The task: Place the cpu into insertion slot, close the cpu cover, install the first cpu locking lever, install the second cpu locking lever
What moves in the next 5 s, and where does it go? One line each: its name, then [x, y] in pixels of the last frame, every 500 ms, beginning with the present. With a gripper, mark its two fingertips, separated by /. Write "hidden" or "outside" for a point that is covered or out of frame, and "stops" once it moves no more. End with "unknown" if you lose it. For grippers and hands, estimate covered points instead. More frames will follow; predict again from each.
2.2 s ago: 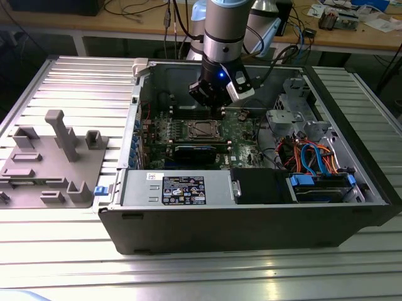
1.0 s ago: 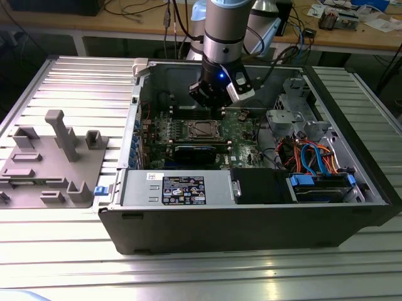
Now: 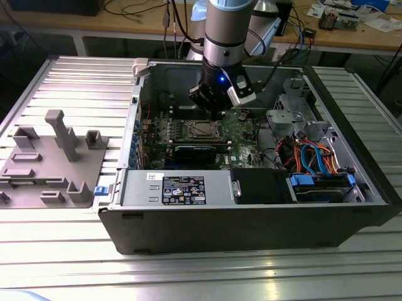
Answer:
gripper: [214, 119]/[213, 119] [214, 120]/[213, 120] [214, 119]/[214, 119] [214, 120]/[214, 120] [214, 122]/[214, 122] [209, 129]/[209, 129] [207, 130]/[207, 130] stops

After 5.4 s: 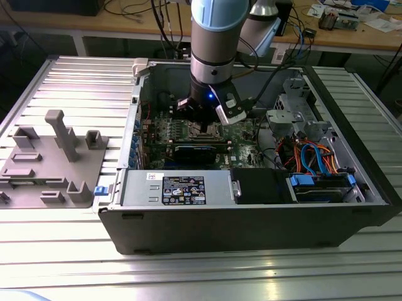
gripper: [204, 129]/[204, 129] [204, 131]/[204, 131] [201, 131]/[201, 131] [201, 132]/[200, 132] [200, 133]/[200, 133] [200, 133]/[200, 133] [199, 134]/[199, 134] [198, 134]/[198, 134] [197, 135]/[197, 135] stops

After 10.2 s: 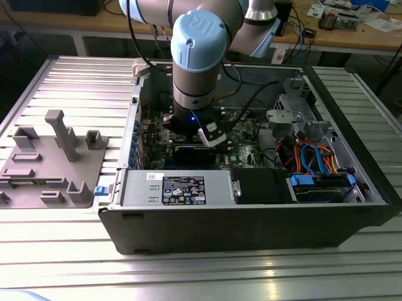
gripper: [189, 139]/[189, 139] [188, 138]/[188, 138] [187, 138]/[187, 138] [187, 138]/[187, 138] [187, 138]/[187, 138] [187, 138]/[187, 138] [187, 137]/[187, 137] [187, 134]/[187, 134] [187, 131]/[187, 131] stops

